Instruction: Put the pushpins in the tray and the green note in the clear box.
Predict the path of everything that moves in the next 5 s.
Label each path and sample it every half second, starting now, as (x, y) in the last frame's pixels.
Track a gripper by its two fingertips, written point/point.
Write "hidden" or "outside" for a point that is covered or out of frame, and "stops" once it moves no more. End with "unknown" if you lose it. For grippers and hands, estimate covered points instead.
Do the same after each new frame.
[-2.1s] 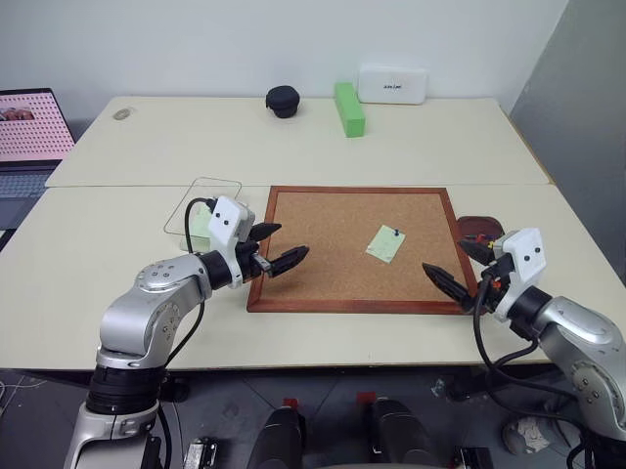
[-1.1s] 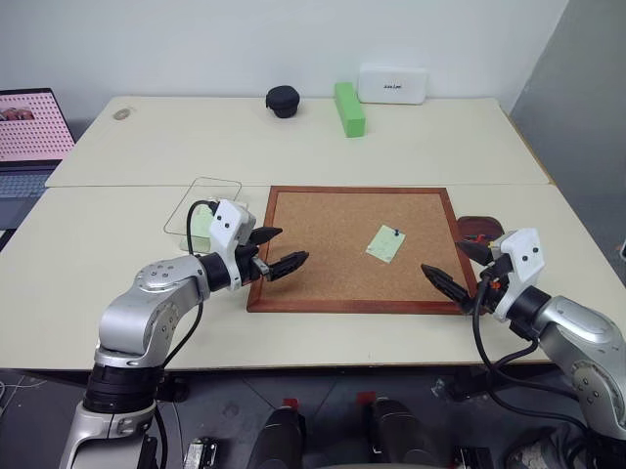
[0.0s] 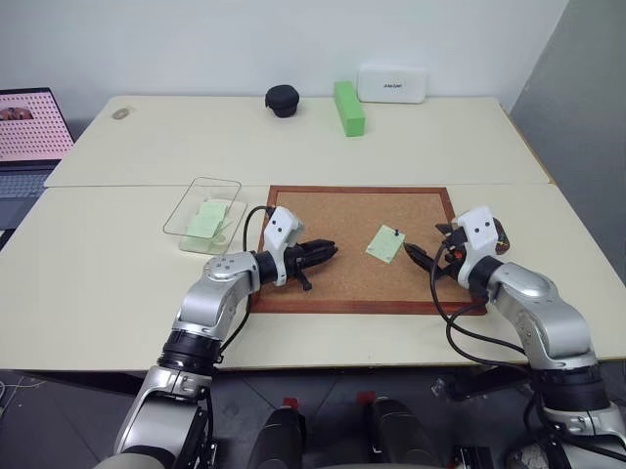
white pushpin: (371, 248) (371, 249) (372, 249) (372, 249) (372, 250) (390, 261) stops
left gripper: (335, 243)/(338, 249) (341, 250)/(342, 253) (349, 254)/(350, 257) (350, 254)/(351, 257) (349, 255)/(350, 258) (351, 256)/(352, 259) (351, 256)/(351, 259) (352, 257)/(352, 260) stops
right gripper: (403, 243)/(435, 225) (392, 235)/(419, 222) (383, 234)/(404, 224) (387, 229)/(394, 225) (390, 222)/(392, 219) (396, 211)/(398, 208) (422, 212)/(424, 209) (454, 213)/(457, 209) (474, 218)/(479, 215) (473, 227)/(495, 216) (444, 244)/(469, 225)

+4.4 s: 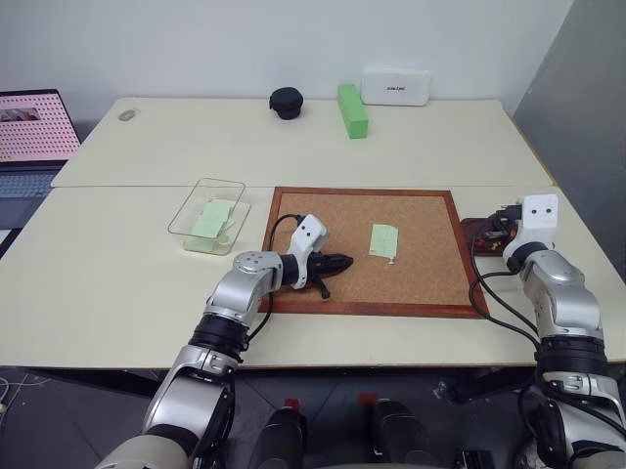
right gripper: (479, 224)/(501, 214) (450, 240)/(474, 223) (421, 257)/(448, 233) (391, 267)/(415, 241) (375, 265)/(392, 247) (379, 258)/(386, 251) (385, 250)/(388, 247) (422, 230)/(425, 227) (464, 226)/(471, 221) (466, 232)/(483, 221) (434, 229)/(468, 207)

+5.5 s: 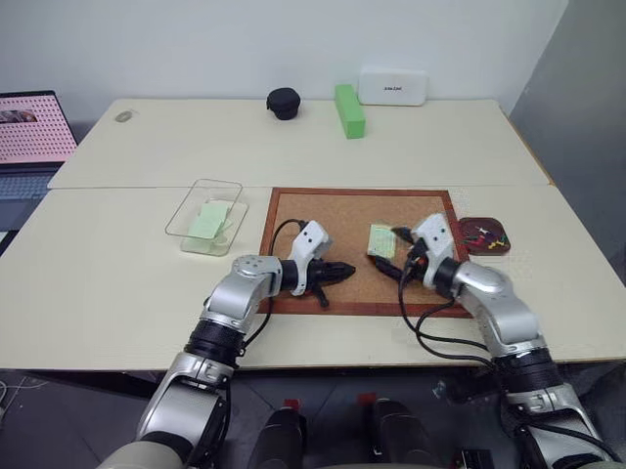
green paper note: (383, 240) (383, 240) (383, 240) (382, 240) (394, 222) (418, 224) (407, 246) (402, 213) (399, 206) (389, 205) (386, 207)
left gripper: (355, 268)/(355, 271) (355, 270)/(355, 273) (355, 270)/(355, 273) (355, 270)/(355, 273) (356, 270)/(356, 273) (360, 252)/(361, 255) (370, 215)/(374, 218) (364, 231)/(370, 233) (373, 212)/(392, 218) (373, 203)/(403, 207) (380, 206)/(401, 208)
right gripper: (367, 255)/(391, 230) (354, 259)/(377, 234) (360, 251)/(371, 241) (363, 248)/(366, 245) (376, 227)/(379, 223) (397, 230)/(399, 226) (388, 235)/(390, 231) (410, 191)/(413, 187) (399, 177)/(402, 173) (387, 173)/(390, 170) (383, 174)/(386, 171)

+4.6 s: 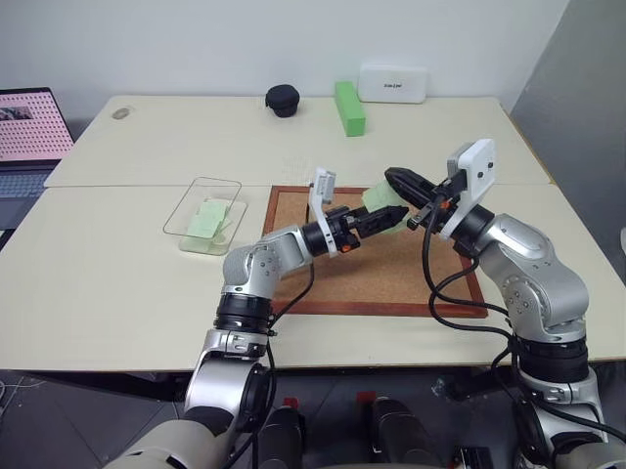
green paper note: (386, 206) (386, 207) (385, 209) (390, 227) (404, 247) (406, 253) (402, 254) (389, 243) (306, 185) (270, 196) (233, 208)
left gripper: (374, 205)/(409, 209) (381, 206)/(399, 208) (387, 209)/(391, 210) (393, 227)/(396, 230) (408, 246)/(409, 249) (410, 252)/(411, 255) (407, 252)/(408, 255) (394, 241)/(395, 244) (310, 179)/(312, 181) (264, 184)/(285, 185) (218, 189)/(257, 189)
right gripper: (384, 173)/(387, 170) (383, 175)/(386, 171) (382, 177)/(385, 173) (417, 181)/(420, 178) (472, 198)/(477, 194) (478, 226)/(487, 221) (472, 225)/(493, 219) (463, 225)/(484, 215) (395, 222)/(428, 193) (384, 222)/(418, 194) (373, 222)/(407, 194)

